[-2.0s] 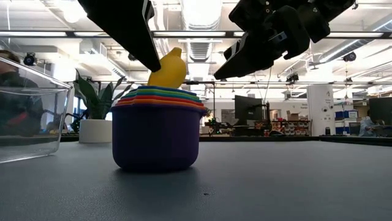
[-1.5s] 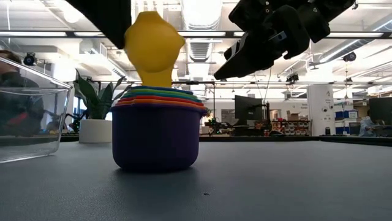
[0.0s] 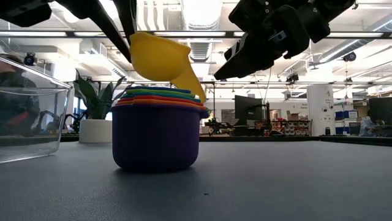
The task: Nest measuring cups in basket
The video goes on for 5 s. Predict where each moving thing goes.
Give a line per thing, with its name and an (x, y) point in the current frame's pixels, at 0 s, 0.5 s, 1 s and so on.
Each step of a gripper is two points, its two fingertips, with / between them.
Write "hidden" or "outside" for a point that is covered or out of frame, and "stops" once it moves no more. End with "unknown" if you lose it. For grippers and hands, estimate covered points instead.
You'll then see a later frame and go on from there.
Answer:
yellow measuring cup: (164, 63) (161, 93) (160, 101) stops
robot's left gripper: (134, 58)/(134, 58) (135, 62)/(133, 63) (135, 55)/(134, 56) (142, 73)/(142, 73) (144, 92)/(144, 92) (143, 99)/(143, 99) (148, 101)/(148, 101) (154, 99)/(154, 99) (155, 98)/(155, 98) (160, 94)/(160, 94) (161, 67)/(161, 67)
robot's right gripper: (216, 75)/(216, 75) (216, 75)/(216, 75) (217, 76)/(217, 76) (228, 76)/(228, 76) (221, 112)/(221, 112) (205, 122)/(205, 122) (202, 119)/(202, 119) (195, 112)/(195, 112) (193, 110)/(193, 110) (194, 109)/(194, 109) (203, 102)/(203, 102)

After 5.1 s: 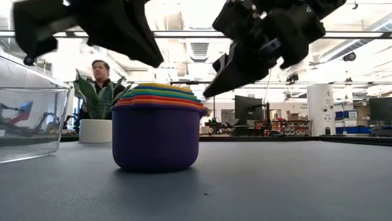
robot's left gripper: (159, 61)/(159, 61) (157, 64)/(157, 64) (151, 82)/(151, 82) (148, 79)/(148, 79) (149, 85)/(149, 85) (148, 66)/(148, 66) (148, 67)/(148, 67) (138, 20)/(138, 20) outside (97, 11)/(97, 11) (98, 26)/(98, 26)
robot's right gripper: (205, 95)/(205, 96) (205, 80)/(205, 80) (206, 80)/(206, 80) (206, 80)/(206, 80) (208, 83)/(208, 83) (209, 83)/(209, 83) (212, 82)/(212, 82) (221, 51)/(221, 51) (242, 31)/(242, 31) (263, 34)/(263, 34) (279, 34)/(279, 34)

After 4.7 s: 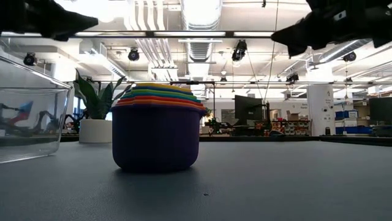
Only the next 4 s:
robot's left gripper: (96, 19)/(96, 19) (93, 19)/(93, 19) (91, 31)/(91, 31) (93, 44)/(93, 44) (94, 48)/(94, 48) (96, 55)/(96, 55) stops
robot's right gripper: (271, 33)/(271, 33) (284, 31)/(284, 31) (296, 28)/(296, 28) (308, 34)/(308, 34) (311, 61)/(311, 61) (307, 62)/(307, 62) stops

